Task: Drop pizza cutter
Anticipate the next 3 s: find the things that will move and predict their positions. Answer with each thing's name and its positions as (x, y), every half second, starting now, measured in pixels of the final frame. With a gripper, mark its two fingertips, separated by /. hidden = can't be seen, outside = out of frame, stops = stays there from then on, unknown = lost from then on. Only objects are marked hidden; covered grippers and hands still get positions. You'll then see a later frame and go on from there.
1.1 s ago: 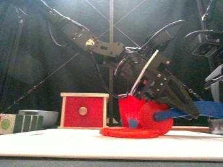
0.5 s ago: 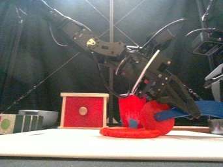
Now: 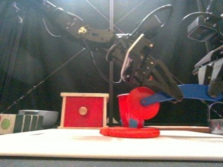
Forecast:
pizza cutter with red wheel and blue handle: (170, 96) (153, 81) (146, 69) (153, 81) (161, 92) (164, 99) (168, 106)
robot's left gripper: (178, 94)/(183, 92) (161, 82)/(165, 78) (153, 61)/(158, 51) (141, 53)/(142, 41) (124, 57)/(124, 52) (119, 59)/(119, 53) (119, 60)/(119, 54)
robot's right gripper: (209, 87)/(201, 89) (192, 74)/(185, 77) (180, 68)/(175, 70) (180, 70)/(178, 75) (189, 77)/(191, 84) (181, 78)/(185, 85) (184, 93)/(187, 99)

